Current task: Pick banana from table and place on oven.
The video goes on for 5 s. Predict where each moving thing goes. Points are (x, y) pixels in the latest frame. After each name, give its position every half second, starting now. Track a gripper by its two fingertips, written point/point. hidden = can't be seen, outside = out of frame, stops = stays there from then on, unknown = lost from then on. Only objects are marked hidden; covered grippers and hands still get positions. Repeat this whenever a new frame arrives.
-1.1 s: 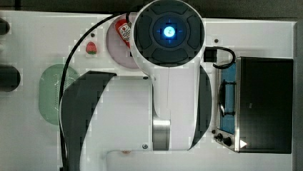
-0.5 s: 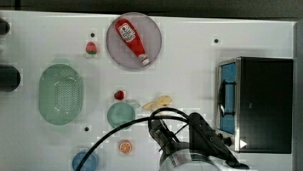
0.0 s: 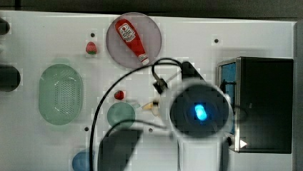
peeled yellow toy banana: (159, 104) hidden (159, 104) (159, 104) hidden hidden hidden (213, 82) hidden hidden hidden
gripper: (182, 116)/(163, 92) (171, 107)/(156, 90) (170, 112)/(157, 96) (163, 113)/(151, 100) (157, 112)/(152, 106) (158, 98)/(152, 92) (167, 95)/(160, 87) (203, 83)/(195, 74) (262, 106)/(256, 98) (274, 115)/(267, 105) (274, 113)/(258, 94)

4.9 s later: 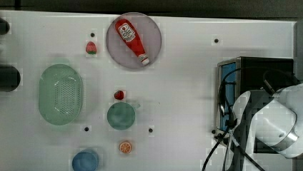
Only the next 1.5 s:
gripper: (272, 114)/(258, 98) (271, 115)/(251, 96) (223, 91)/(197, 72) (137, 90)/(104, 68)

